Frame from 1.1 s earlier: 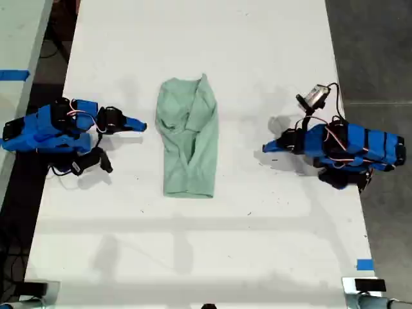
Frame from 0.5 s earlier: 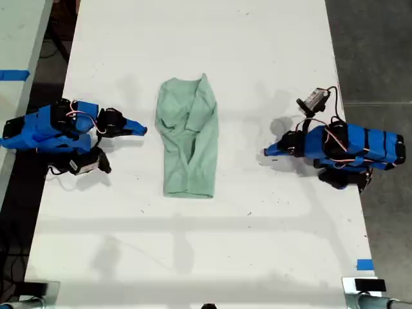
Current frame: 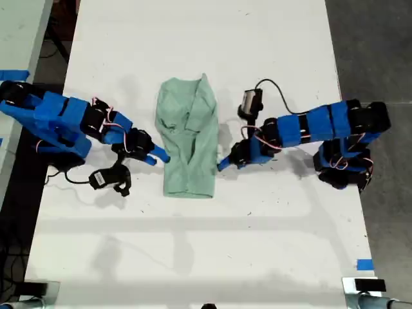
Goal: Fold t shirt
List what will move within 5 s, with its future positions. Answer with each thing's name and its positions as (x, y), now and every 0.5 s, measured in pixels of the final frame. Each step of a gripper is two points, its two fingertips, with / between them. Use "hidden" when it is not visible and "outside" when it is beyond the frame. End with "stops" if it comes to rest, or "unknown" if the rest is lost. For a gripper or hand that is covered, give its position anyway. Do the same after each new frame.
green t-shirt: (188, 136) (188, 136) (188, 135) (189, 134) (191, 131) (192, 124) (193, 121) stops
robot's left gripper: (160, 160)/(166, 158) (165, 192)/(175, 193) (178, 198)/(179, 198) (179, 202)/(179, 202) (179, 175)/(180, 175) (183, 103)/(184, 103) (168, 69)/(176, 65) (144, 101)/(144, 101) (143, 144)/(144, 144) (145, 151)/(146, 150) (142, 144)/(145, 142)
robot's right gripper: (236, 161)/(249, 162) (213, 180)/(226, 178) (212, 184)/(224, 182) (210, 193)/(211, 193) (200, 159)/(201, 159) (207, 101)/(209, 101) (238, 74)/(256, 83) (254, 118)/(254, 118) (270, 155)/(270, 155) (271, 163)/(273, 163) (273, 167)/(278, 167)

